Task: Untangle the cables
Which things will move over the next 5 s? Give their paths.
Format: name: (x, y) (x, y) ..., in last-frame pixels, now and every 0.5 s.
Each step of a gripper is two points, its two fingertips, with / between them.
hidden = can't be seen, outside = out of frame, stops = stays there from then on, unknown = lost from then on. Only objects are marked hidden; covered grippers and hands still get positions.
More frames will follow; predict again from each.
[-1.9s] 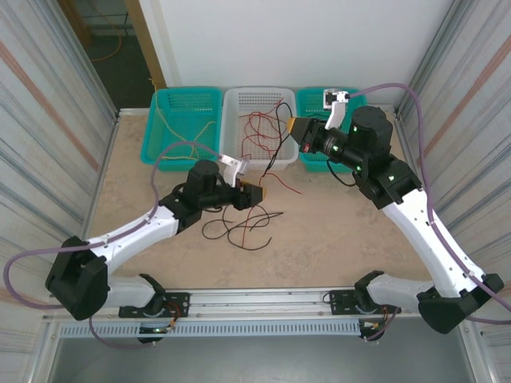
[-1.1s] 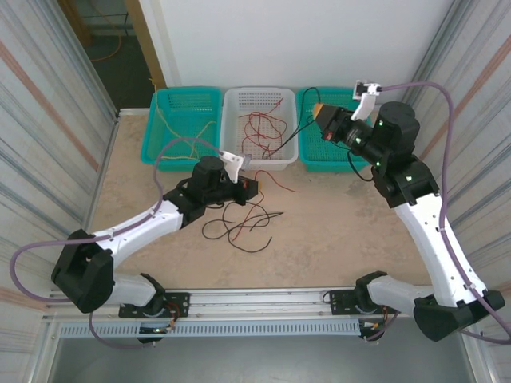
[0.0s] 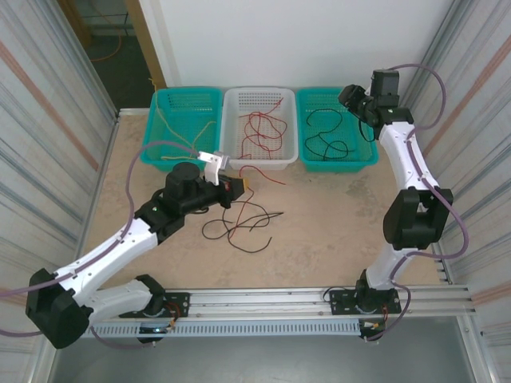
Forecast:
red cable: (252, 191) (247, 178) (245, 167) (243, 137) (247, 109) (255, 109) (258, 128) stops
black cable: (247, 226) (247, 226) (247, 226) (247, 226) (247, 226) (247, 226) (247, 226) (247, 226) (247, 226) (248, 213) (251, 197)
robot's left gripper: (247, 181)/(247, 182) (239, 170)/(239, 170) (240, 157)/(240, 157) (237, 125)/(237, 125) (238, 88)/(238, 88) (248, 82)/(250, 82) (242, 99)/(252, 95) (227, 153)/(235, 153) (229, 181)/(234, 180) (229, 182)/(234, 181) (228, 176)/(238, 176)
robot's right gripper: (344, 96)/(355, 104) (295, 140)/(310, 143) (272, 161)/(287, 162) (272, 161)/(287, 162) (280, 168)/(295, 169) (285, 170)/(300, 171) (290, 171)/(306, 173) (277, 193)/(292, 194) (264, 213)/(276, 214) (263, 218)/(264, 218) (263, 190)/(263, 190)

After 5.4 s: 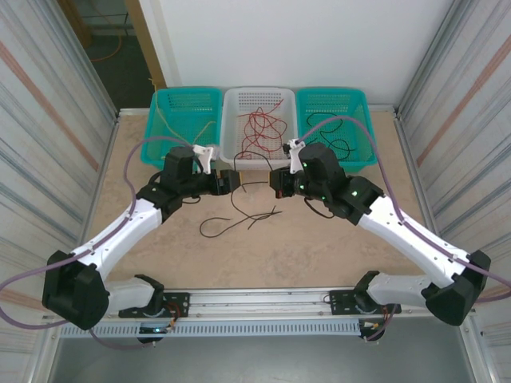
black cable: (252, 184) (261, 165) (268, 144) (300, 121) (326, 112) (329, 136) (329, 141) stops
black cable: (237, 223) (237, 223) (237, 223) (237, 223) (237, 223) (237, 223) (237, 223) (237, 223) (248, 221) (252, 196) (253, 178)
robot's left gripper: (231, 178)/(243, 179) (237, 178)/(248, 180) (239, 174)/(249, 176) (240, 180)/(249, 182) (240, 201)/(251, 204) (245, 211)/(258, 215) (254, 209)/(266, 216) (261, 213)/(269, 218) (264, 201)/(265, 201) (260, 170)/(261, 171) (257, 160)/(257, 160)
robot's right gripper: (270, 176)/(270, 176) (278, 158)/(278, 158) (292, 138)/(292, 137) (320, 111)/(320, 111) (350, 92)/(351, 92) (349, 101)/(358, 107) (329, 143)/(340, 148) (328, 155)/(339, 161) (322, 157)/(334, 163) (282, 164)/(294, 166) (259, 175)/(263, 175)

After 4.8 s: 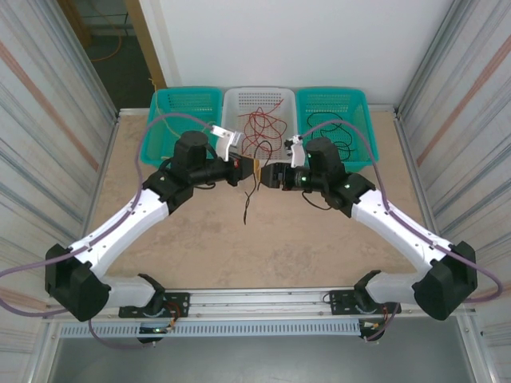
black cable: (254, 180) (251, 172) (253, 170) (286, 113) (306, 101) (320, 104) (335, 108) (326, 139) stops
robot's left gripper: (258, 163)/(258, 163) (250, 157)/(251, 157) (249, 167)/(249, 167) (246, 168)/(253, 173) (242, 180)/(250, 184) (239, 186)/(248, 189) (237, 187)/(246, 189) (229, 184)/(242, 187) (186, 156)/(215, 159) (145, 177)/(175, 174) (143, 185)/(171, 182)
robot's right gripper: (259, 174)/(269, 174) (270, 164)/(271, 164) (303, 135)/(303, 135) (314, 100)/(315, 100) (344, 73)/(345, 73) (367, 57)/(367, 57) (363, 73)/(368, 76) (356, 87)/(369, 96) (347, 126)/(374, 136) (355, 184)/(382, 196) (355, 183)/(382, 191)

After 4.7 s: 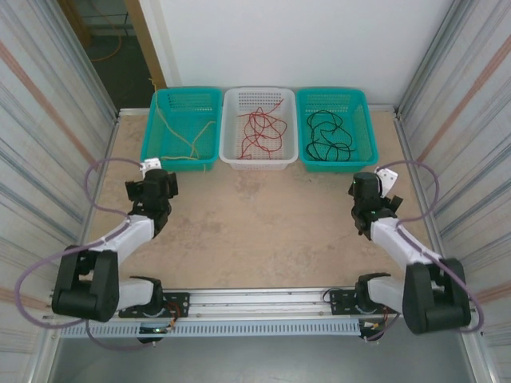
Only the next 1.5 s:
robot's left gripper: (136, 181)/(165, 176) (149, 179)/(176, 178) stops
robot's right gripper: (365, 182)/(391, 196) (353, 178)/(380, 185) (346, 176)/(373, 181) (346, 177)/(372, 181)

